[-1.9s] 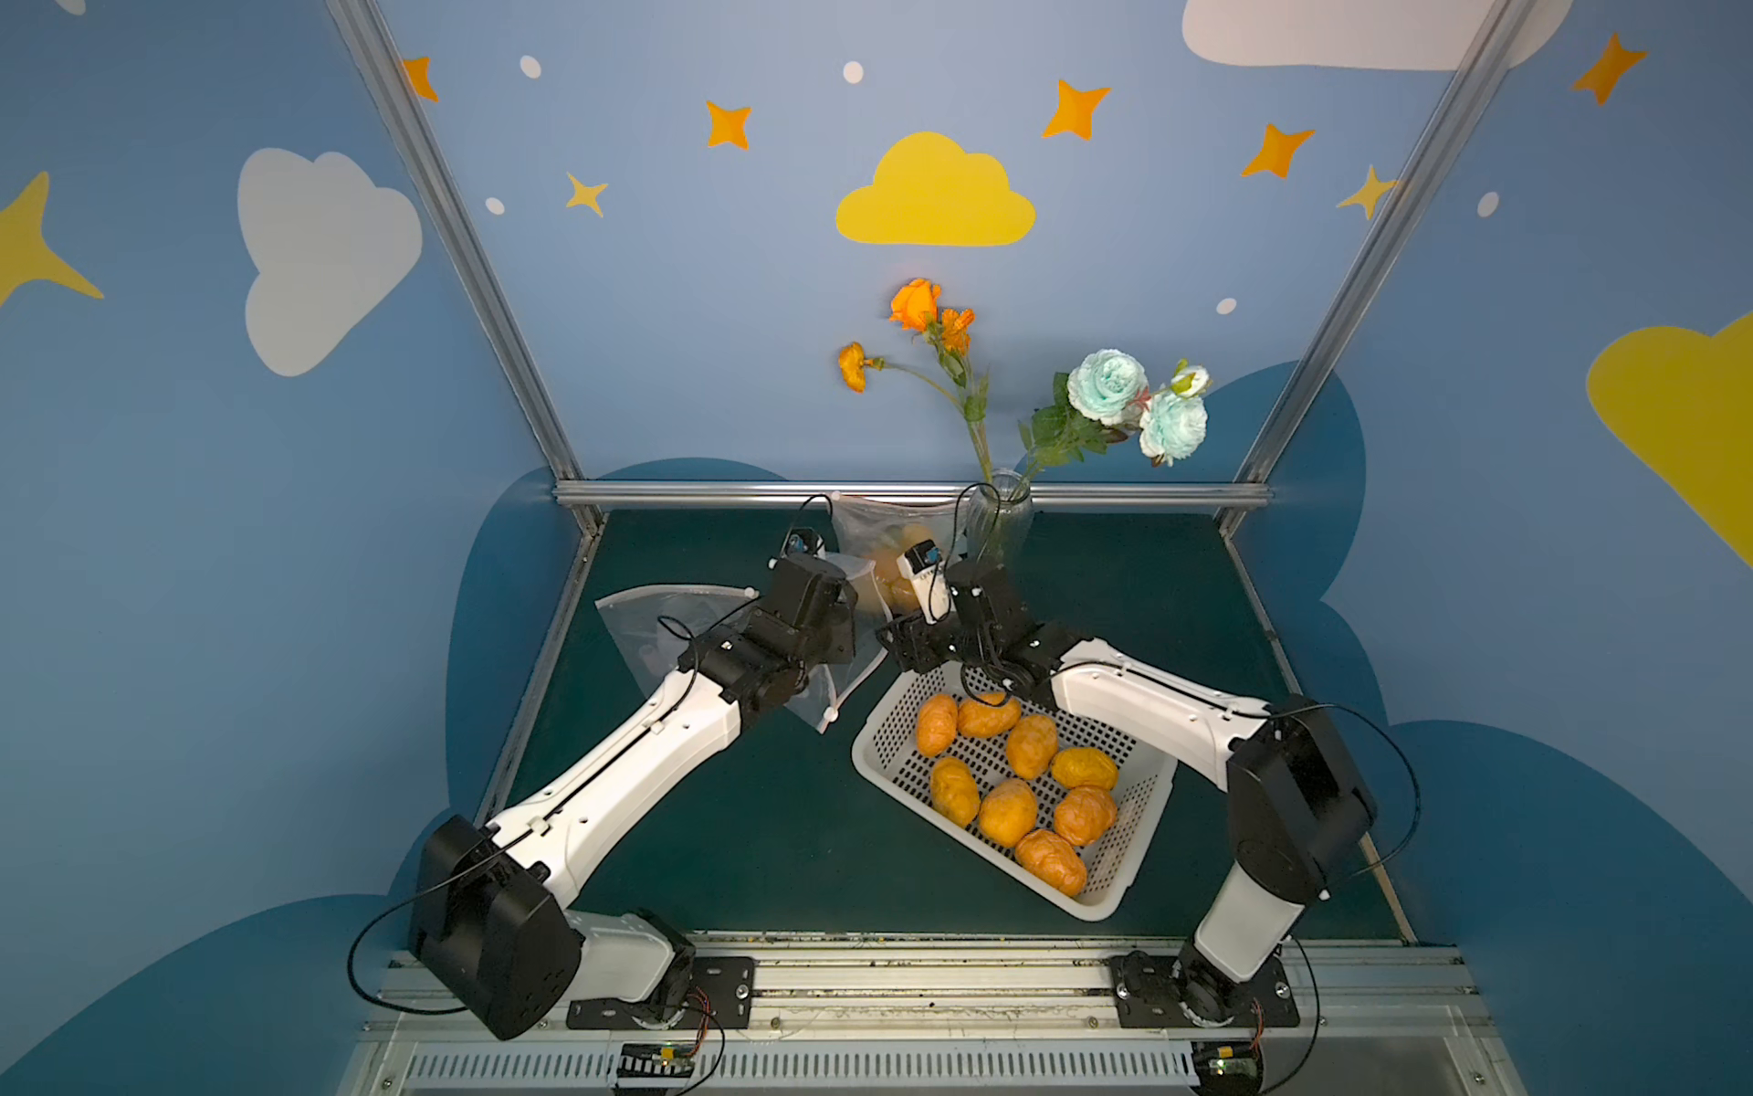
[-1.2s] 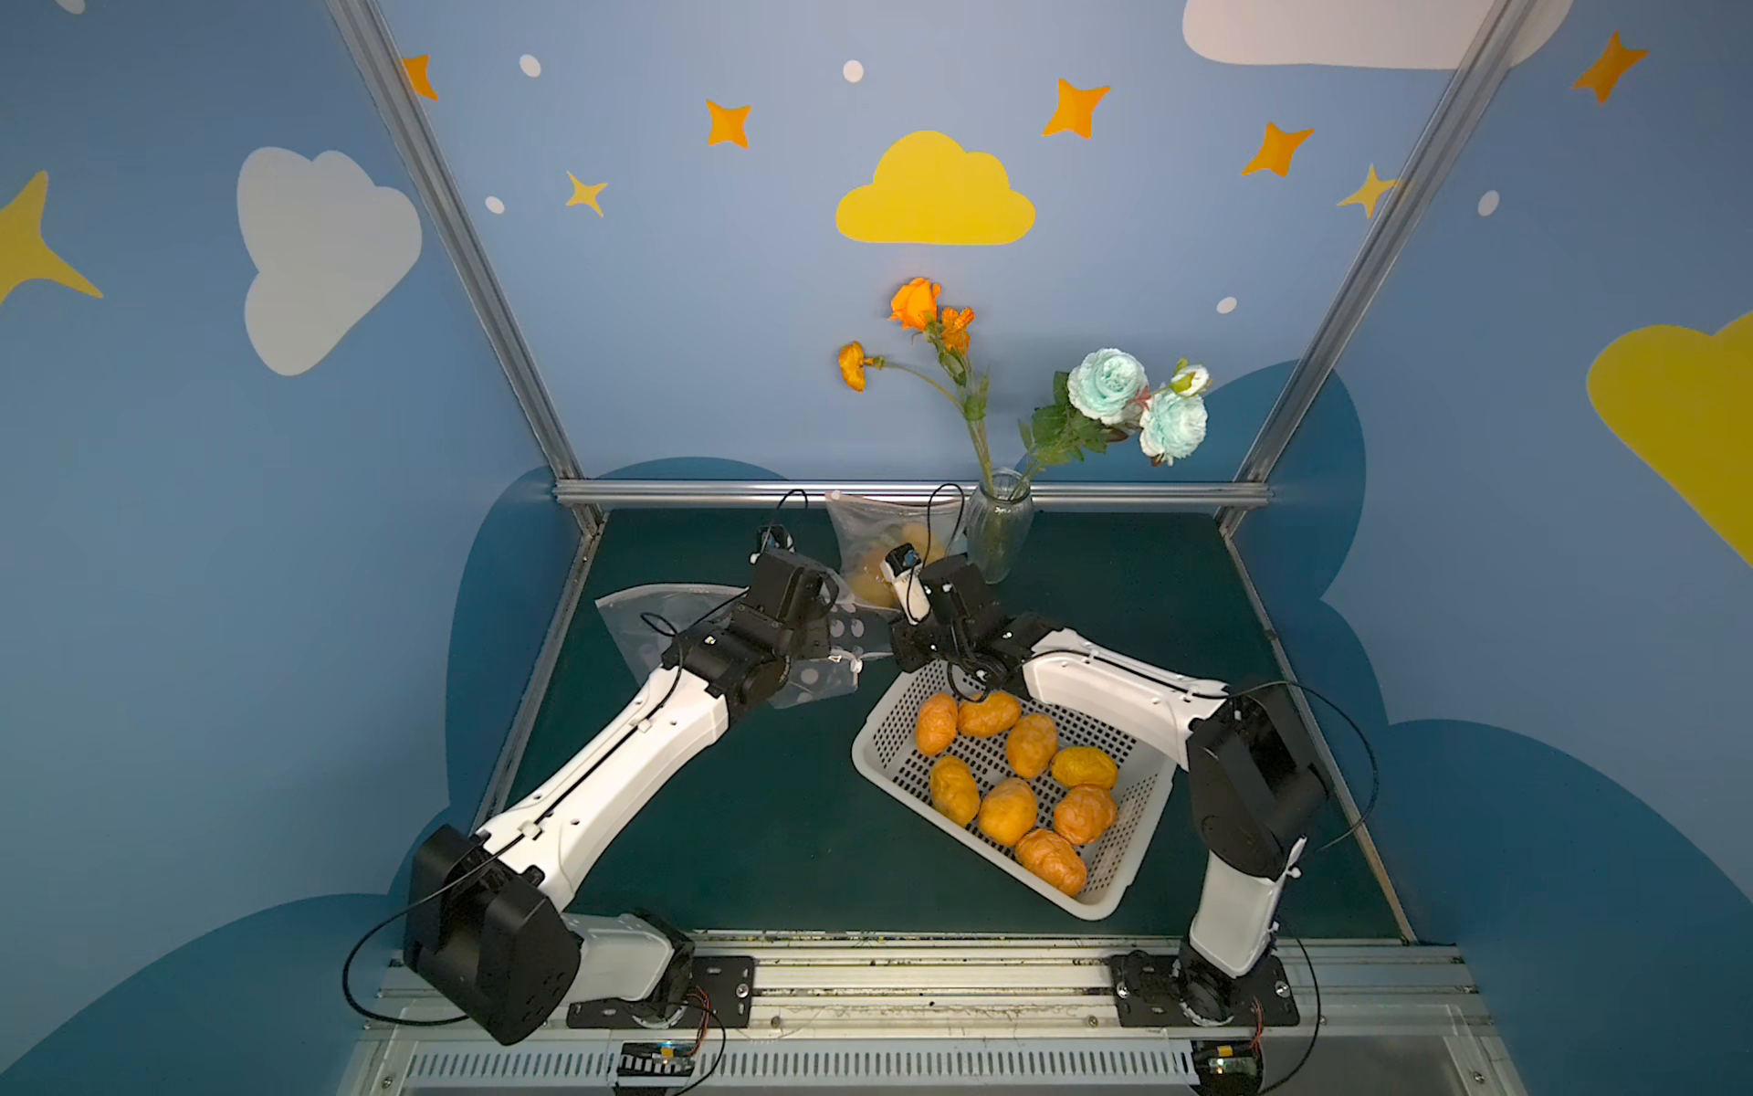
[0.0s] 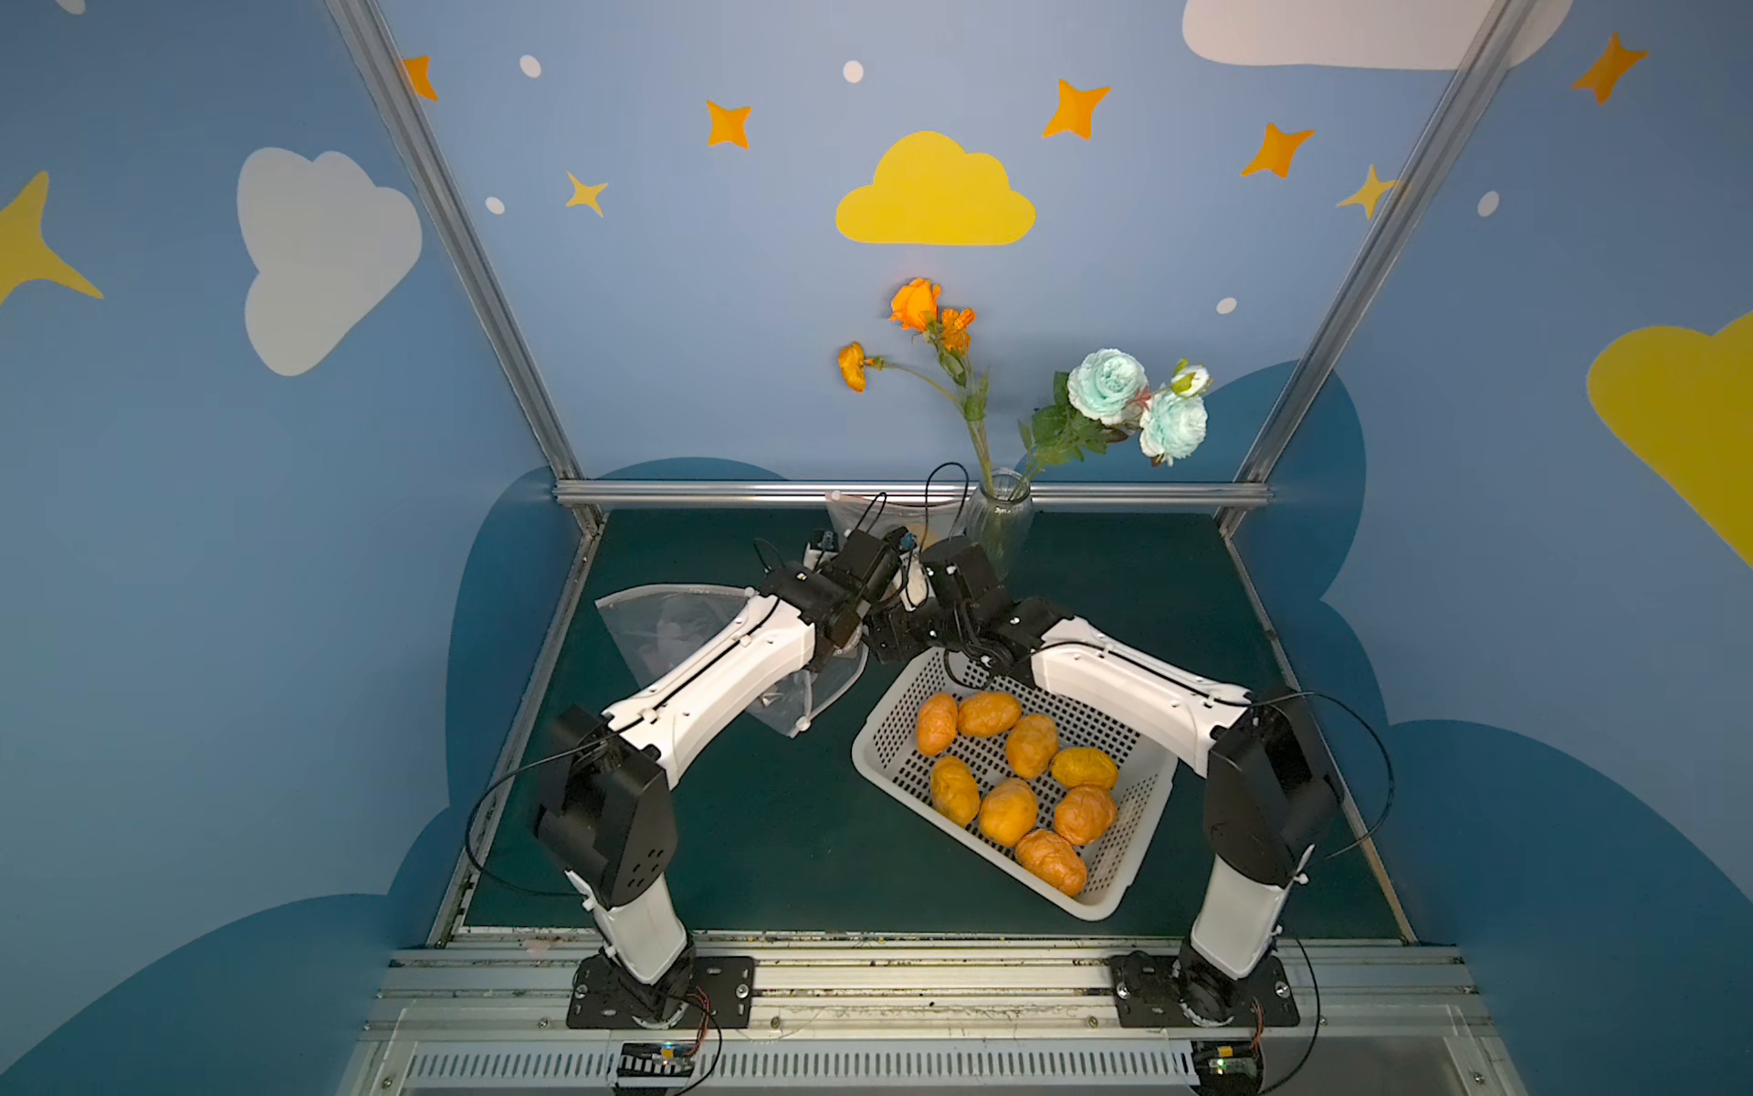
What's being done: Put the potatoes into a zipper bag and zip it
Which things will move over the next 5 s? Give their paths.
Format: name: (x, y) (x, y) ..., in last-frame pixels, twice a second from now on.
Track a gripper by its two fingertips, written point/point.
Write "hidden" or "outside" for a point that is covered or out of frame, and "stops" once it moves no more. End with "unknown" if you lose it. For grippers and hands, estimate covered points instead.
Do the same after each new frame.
clear zipper bag: (814, 671) (808, 682) (816, 682) (814, 685) (815, 685) (822, 687) (826, 688) (822, 689) (819, 690) (816, 685) (814, 708)
orange-brown potato: (937, 723) (937, 723) (937, 723) (933, 733) (929, 733) (929, 711) (924, 689) (901, 669) (881, 653) (877, 658) (847, 682)
left gripper: (855, 633)/(866, 638) (830, 652)/(835, 658) (814, 660)/(819, 666) (814, 664)/(819, 669) (815, 667)/(821, 672) (825, 671)/(830, 676) (834, 674)/(839, 679) (841, 672)/(846, 678) (845, 667)/(850, 673) (835, 647)/(841, 652) (826, 672)/(832, 678)
right gripper: (876, 636)/(885, 647) (923, 660)/(942, 696) (907, 690)/(915, 721) (909, 710)/(921, 743) (908, 717)/(925, 750) (913, 701)/(933, 735) (913, 683)/(934, 719) (891, 660)/(907, 695) (872, 643)/(884, 678) (866, 652)/(882, 685) (850, 656)/(870, 692)

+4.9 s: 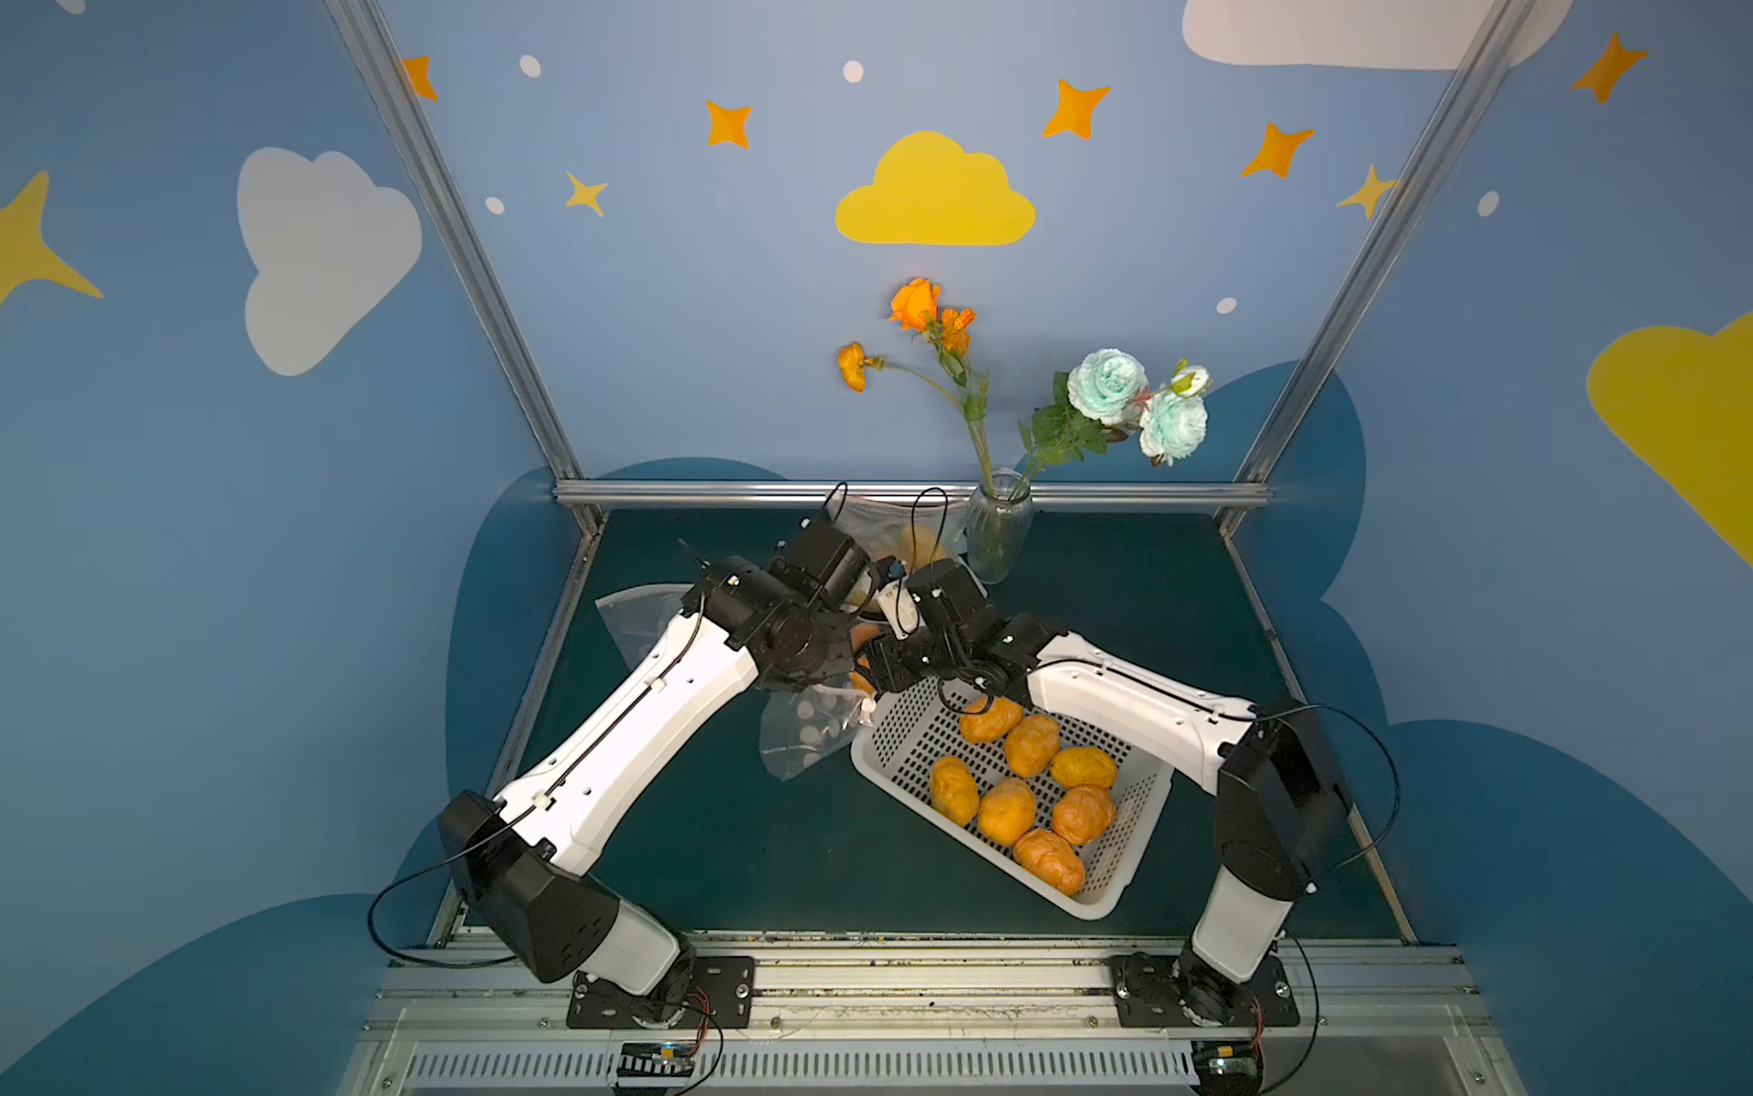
clear zipper bag: (816, 701) (805, 734) (814, 740) stops
orange-brown potato: (863, 663) (781, 759) (786, 762) (786, 762) (791, 758) (796, 756) (799, 755) (802, 753) (800, 760) stops
golden potato: (989, 721) (989, 721) hidden (983, 721) (980, 721) (973, 709) (945, 701) (894, 693) (871, 695) (873, 703) (846, 727)
left gripper: (830, 666)/(835, 671) (811, 699)/(816, 704) (808, 707)/(814, 712) (810, 707)/(815, 712) (812, 709)/(818, 714) (815, 711)/(821, 717) stops
right gripper: (855, 652)/(874, 688) (833, 671)/(857, 707) (939, 693)/(959, 732) (959, 697)/(968, 734) (965, 695)/(971, 731) (958, 687)/(968, 721) (930, 692)/(955, 727) (880, 693)/(913, 728) (860, 693)/(888, 726) (862, 698)/(889, 730) (868, 707)/(897, 742)

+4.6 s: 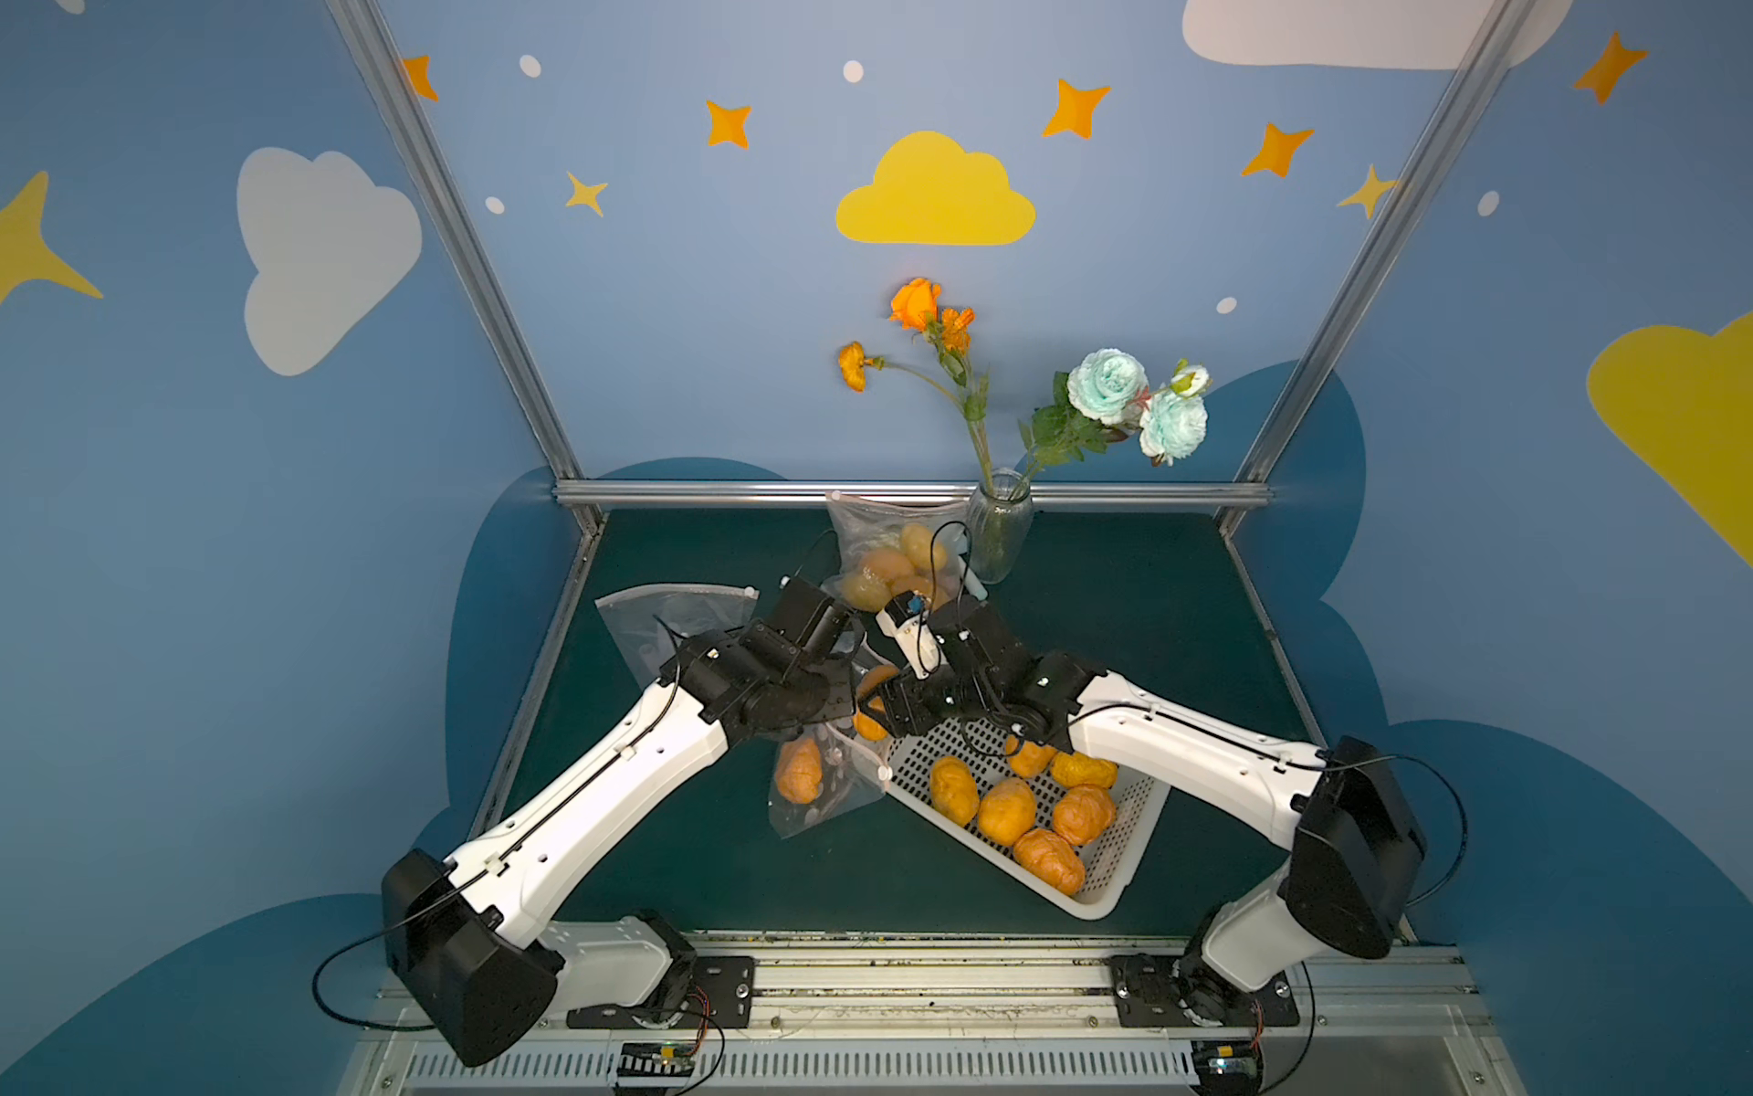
golden potato: (874, 704) (839, 732) (830, 740) stops
yellow potato: (953, 789) (953, 789) (953, 789) (954, 790) (958, 781) (963, 753) (908, 691) (871, 681) (859, 694) stops
right gripper: (863, 699)/(890, 732) (869, 710)/(899, 745) (913, 740)/(937, 778) (942, 767)/(960, 806) (936, 766)/(955, 803) (941, 741)/(967, 783) (888, 682)/(919, 726) (856, 675)/(885, 715) (845, 678)/(866, 714) (841, 674)/(855, 712) (871, 680)/(901, 726)

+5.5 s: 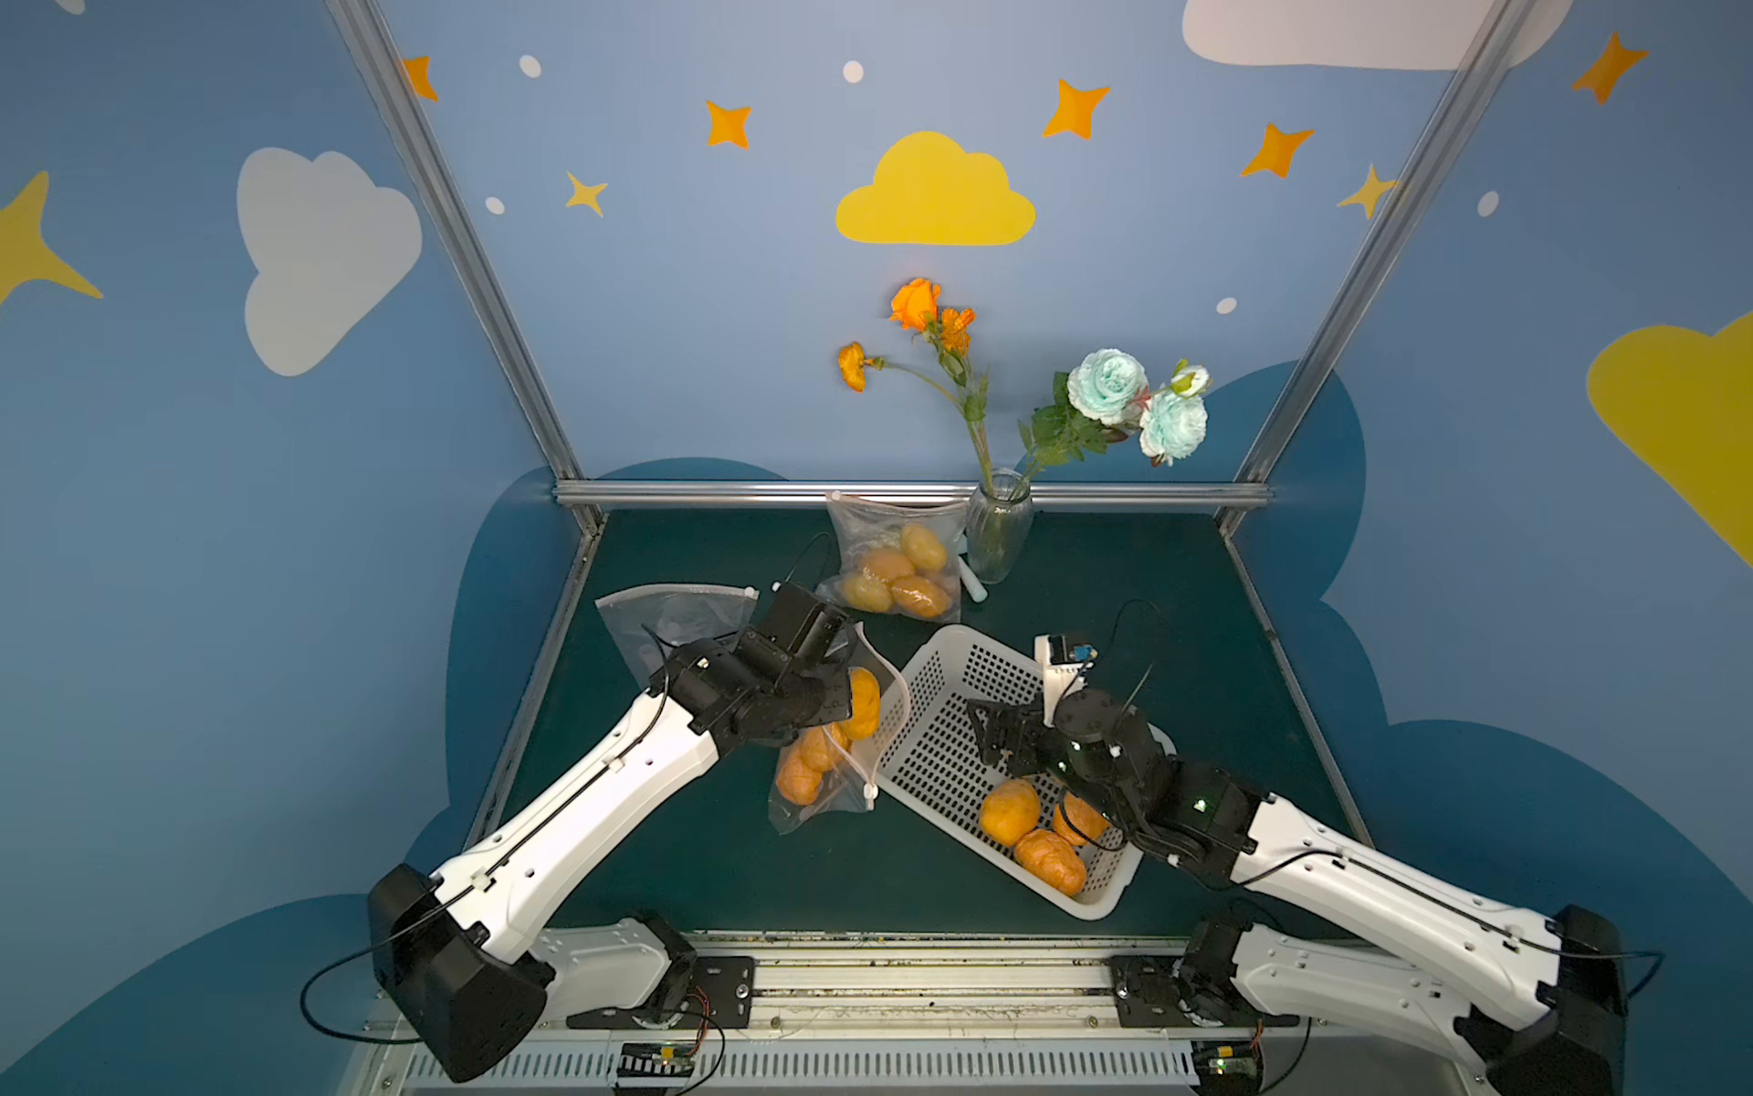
yellow-orange potato: hidden (1030, 745) (1030, 746) (1032, 752) (1041, 765) (1041, 767) (1028, 728) (1010, 662) (993, 657) (922, 656) (871, 677)
right gripper: (967, 707)/(983, 759) (1014, 721)/(1023, 765) (1006, 721)/(1018, 756) (1012, 726)/(1029, 760) (1016, 749)/(1038, 781) (1013, 762)/(1046, 803) (1003, 720)/(1034, 764) (985, 654)/(1012, 701) (968, 646)/(996, 695) (897, 648)/(930, 691) (848, 672)/(879, 707)

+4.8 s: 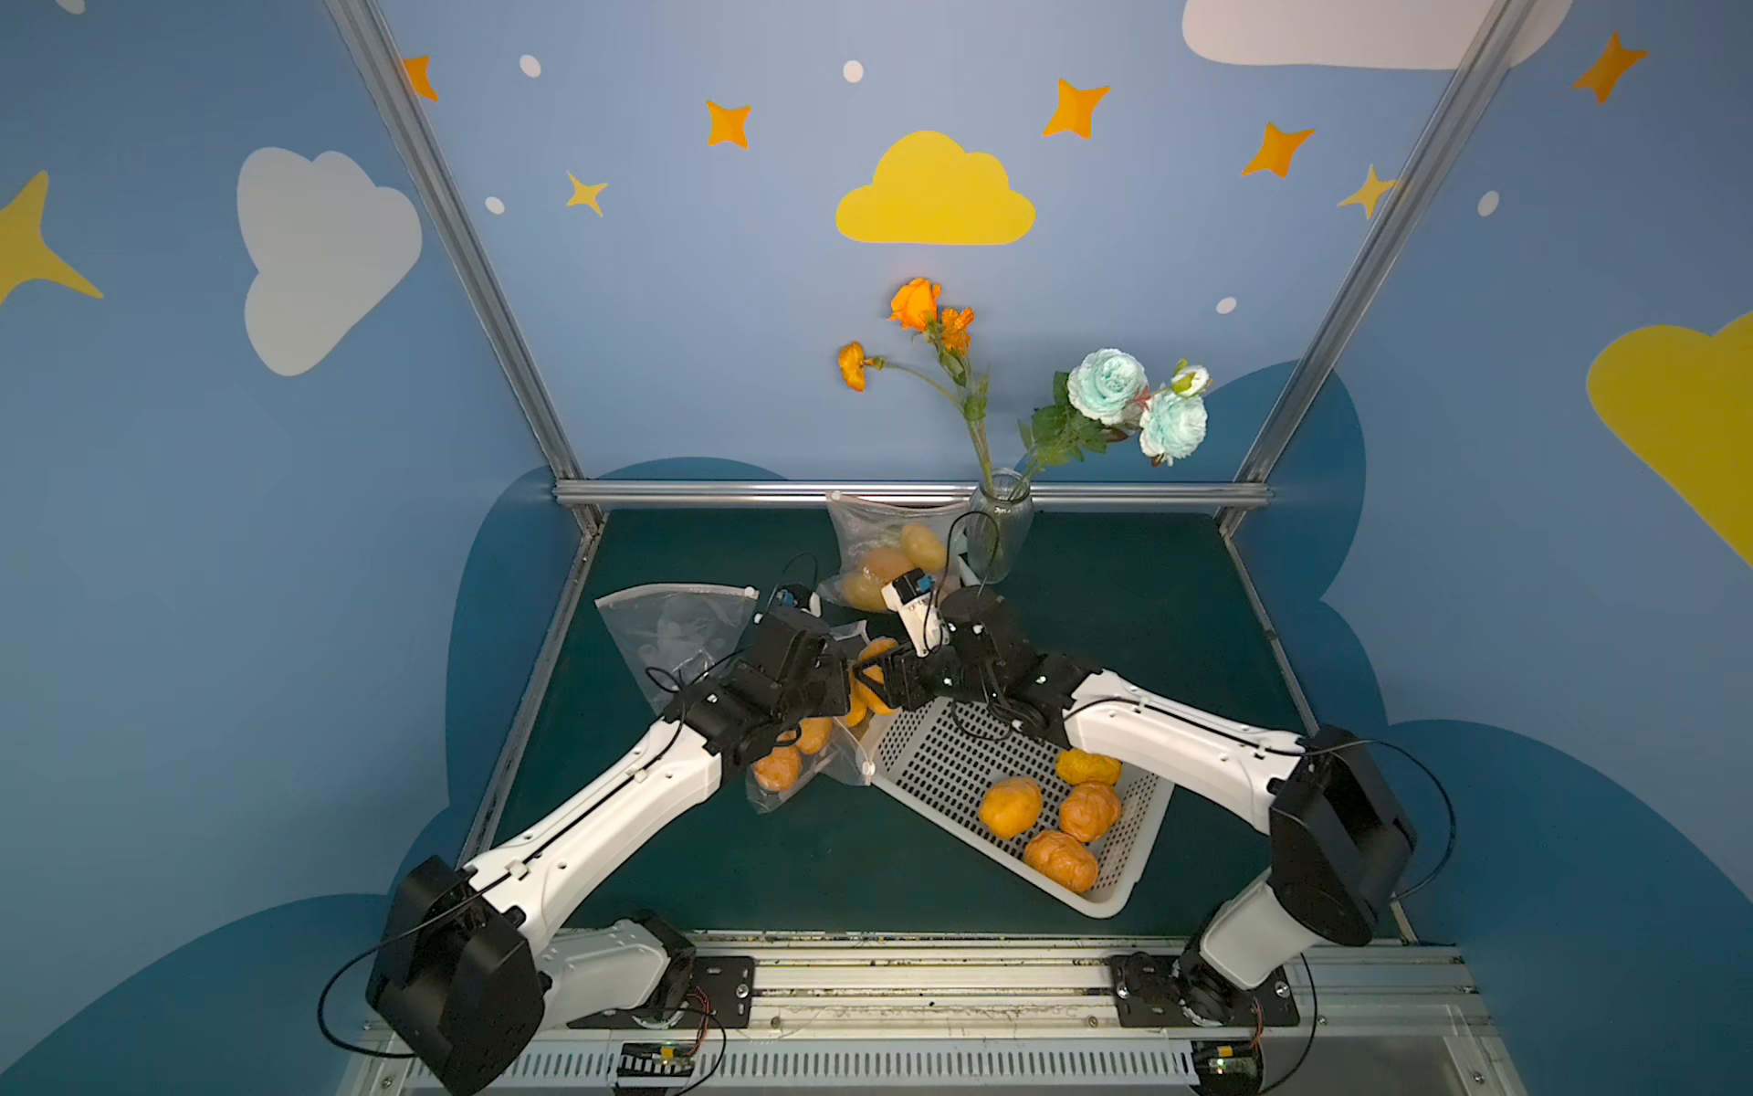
clear zipper bag: (816, 718) (814, 721) (811, 715) (820, 712) (823, 707) (827, 701) (841, 667) stops
orange-brown potato: (778, 764) (778, 767) (775, 756) (779, 750) (785, 746) (792, 743) (834, 708) (845, 701) (850, 693) (857, 681) (869, 674)
golden potato: (808, 732) (808, 732) (805, 732) (811, 720) (814, 716) (816, 712) (840, 684) stops
yellow potato: (852, 699) (849, 704) (838, 712) (838, 695) (838, 689) (838, 682) (846, 654) stops
yellow-orange potato: (879, 674) (857, 682) (852, 710) (858, 715) (860, 711) (863, 707) (854, 677) stops
left gripper: (833, 704)/(838, 710) (824, 710)/(830, 715) (824, 710)/(830, 715) (827, 707)/(832, 713) (826, 710)/(831, 715) (824, 712)/(830, 718) (817, 695)/(823, 700) (824, 672)/(830, 677) stops
right gripper: (855, 669)/(887, 704) (838, 677)/(866, 712) (830, 696)/(855, 740) (877, 648)/(904, 693) (884, 657)/(902, 695) (890, 666)/(901, 696) (884, 627)/(892, 647) (879, 620)/(887, 639) (872, 617)/(890, 647) (877, 615)/(906, 660) (934, 649)/(959, 699)

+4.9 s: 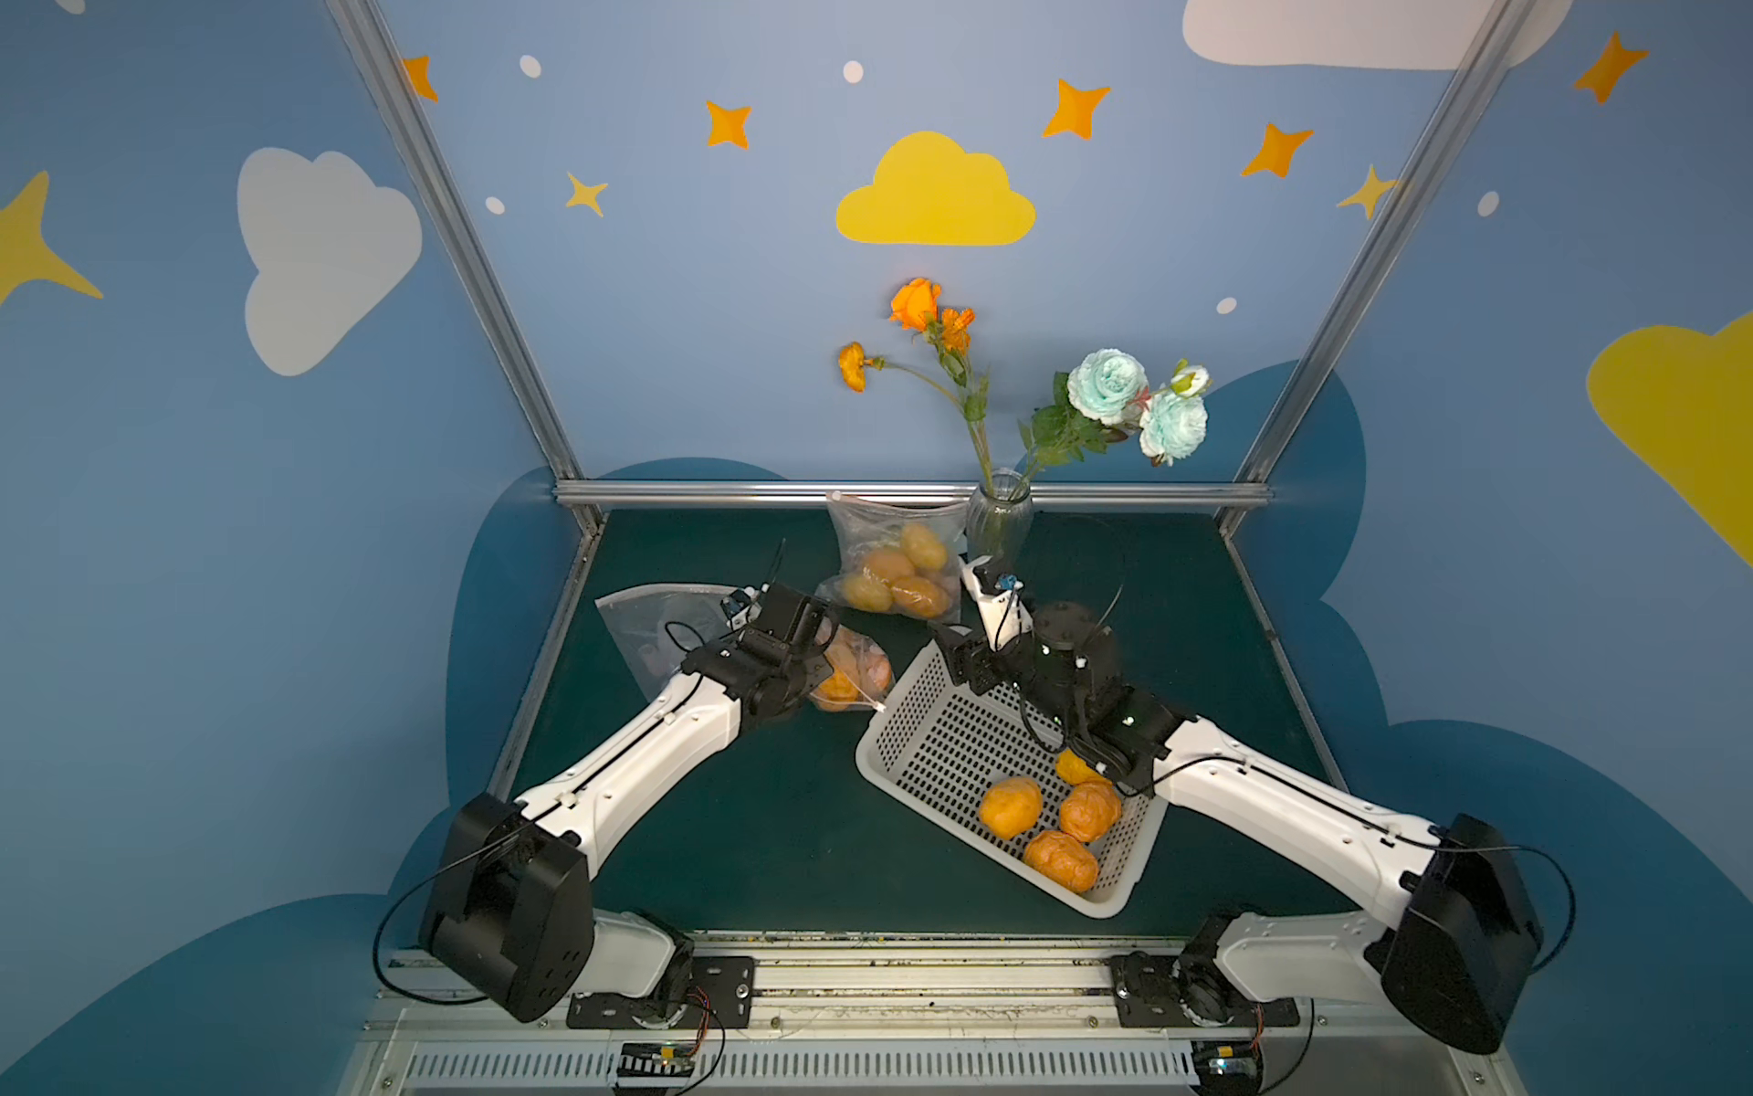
left gripper: (816, 663)/(822, 669) (813, 655)/(819, 660) (811, 652)/(816, 658) (811, 655)/(816, 660) (811, 657)/(816, 663) (811, 659)/(816, 665) (829, 663)/(835, 670) (862, 666)/(867, 677) stops
right gripper: (934, 630)/(956, 682) (929, 715)/(967, 760) (896, 753)/(945, 789) (871, 707)/(901, 734) (875, 695)/(897, 716) (878, 684)/(892, 698) (872, 675)/(883, 686) stops

